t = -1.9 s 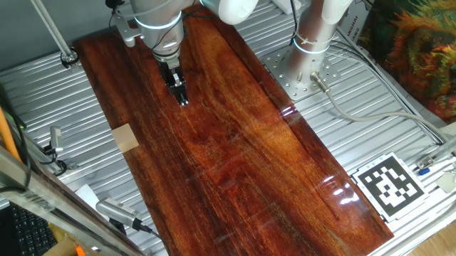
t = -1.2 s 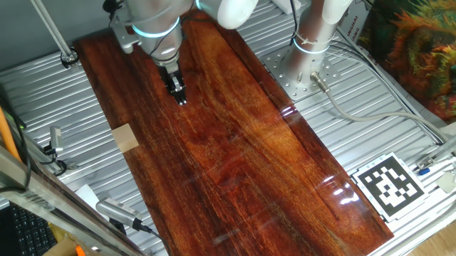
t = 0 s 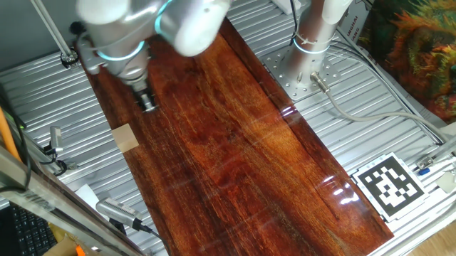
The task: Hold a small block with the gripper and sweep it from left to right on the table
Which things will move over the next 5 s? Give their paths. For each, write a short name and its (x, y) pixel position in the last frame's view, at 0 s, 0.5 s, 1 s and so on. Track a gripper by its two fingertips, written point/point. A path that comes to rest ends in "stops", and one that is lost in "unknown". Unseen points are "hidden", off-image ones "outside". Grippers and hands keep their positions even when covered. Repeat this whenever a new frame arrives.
gripper: (149, 109)/(149, 109) (128, 115)/(128, 115) (118, 124)/(118, 124) (112, 129)/(112, 129) (114, 132)/(112, 128) (115, 137)/(109, 123) (117, 142)/(107, 118) (118, 144)/(107, 120) (121, 152)/(111, 128) (123, 149)/(113, 126) (126, 148)/(116, 125)

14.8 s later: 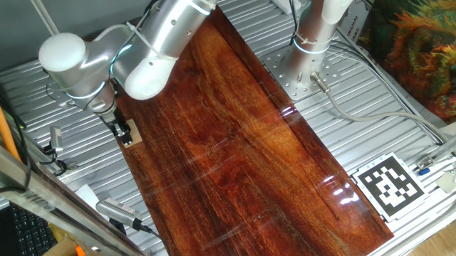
small tan wooden block: (129, 134) (129, 134) (130, 134) (130, 134) (130, 134) (131, 132) (135, 129) (136, 129) (140, 127) (146, 124) (151, 121)
gripper: (129, 141)/(123, 128) (128, 141)/(123, 128) (130, 141)/(125, 128) (129, 141)/(123, 128) (130, 141)/(124, 128) (130, 140)/(125, 127) (133, 138)/(128, 125) (136, 136)/(130, 123) (142, 132)/(136, 120) (147, 129)/(141, 116) (153, 127)/(147, 115)

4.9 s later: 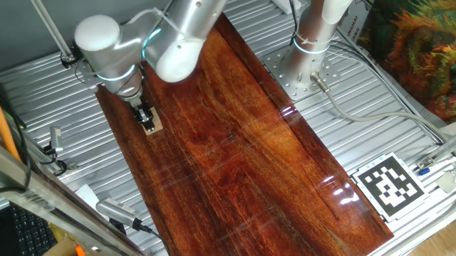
small tan wooden block: (150, 122) (154, 121) (158, 120) (161, 119) stops
gripper: (150, 128)/(145, 116) (155, 127)/(149, 114) (157, 126)/(151, 114) (161, 126)/(155, 113) stops

